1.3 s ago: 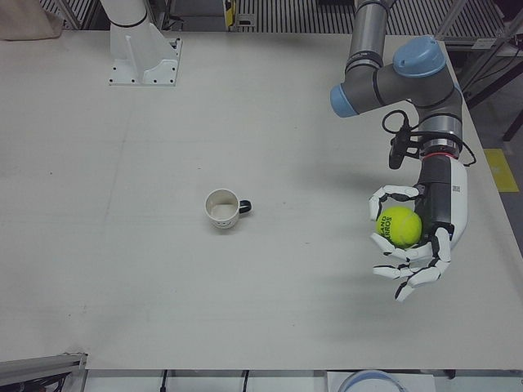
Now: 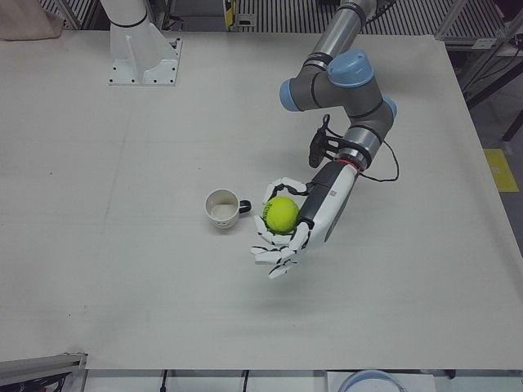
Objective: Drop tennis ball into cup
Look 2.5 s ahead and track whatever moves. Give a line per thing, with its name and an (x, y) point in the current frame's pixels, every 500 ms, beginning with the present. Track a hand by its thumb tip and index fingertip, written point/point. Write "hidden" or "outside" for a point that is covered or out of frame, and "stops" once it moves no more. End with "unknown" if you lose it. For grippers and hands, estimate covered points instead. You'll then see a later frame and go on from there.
yellow tennis ball: (281, 215) (221, 201) (216, 196) (216, 197) (219, 203) (223, 209)
white robot hand: (265, 203)/(256, 216) (210, 189)/(202, 200) (203, 183)/(198, 195) (203, 180)/(201, 203) (212, 182)/(210, 226) (221, 184)/(219, 249)

